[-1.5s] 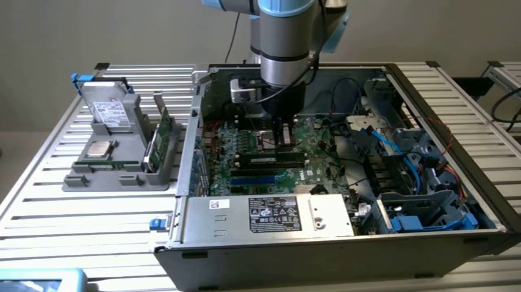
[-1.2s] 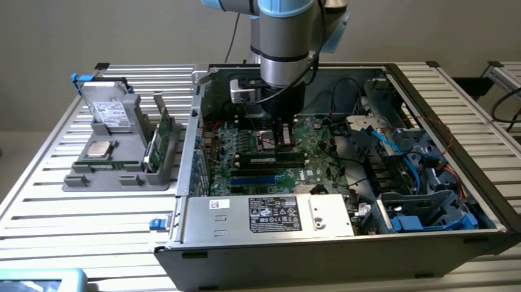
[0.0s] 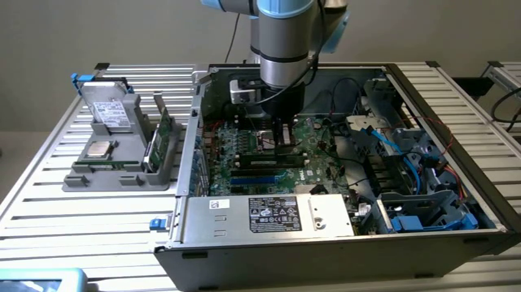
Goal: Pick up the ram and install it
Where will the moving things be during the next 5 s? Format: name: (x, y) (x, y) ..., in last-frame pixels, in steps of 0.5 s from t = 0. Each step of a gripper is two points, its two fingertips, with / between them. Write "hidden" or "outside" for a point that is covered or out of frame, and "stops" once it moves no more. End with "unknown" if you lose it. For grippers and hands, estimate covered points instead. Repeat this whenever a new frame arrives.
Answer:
gripper: (280, 157)/(280, 159) (279, 152)/(281, 161) (280, 148)/(283, 160) (285, 147)/(288, 159) (287, 146)/(291, 158) (287, 146)/(290, 158) (287, 146)/(291, 158) (287, 147)/(290, 157) (288, 151)/(289, 154) stops

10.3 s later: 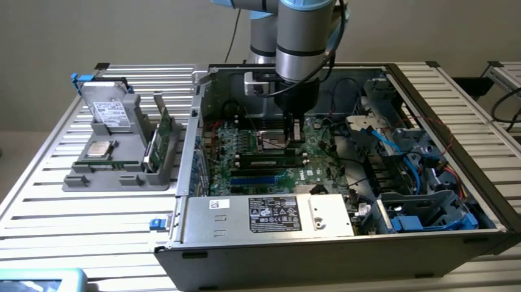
gripper: (289, 154)/(289, 154) (281, 154)/(281, 154) (272, 155)/(272, 155) (265, 155)/(265, 155) (263, 155)/(263, 155) stops

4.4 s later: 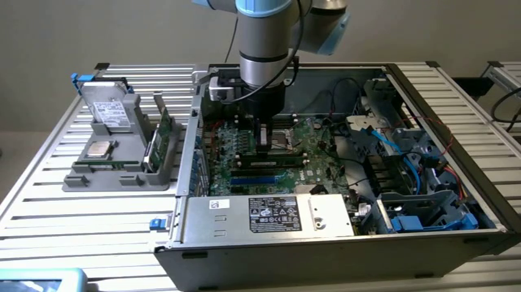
gripper: (262, 157)/(262, 158) (262, 158)/(262, 158) (262, 157)/(262, 158) (263, 154)/(263, 154) (267, 150)/(267, 150) (272, 148)/(272, 148) (276, 148)/(276, 148) stops

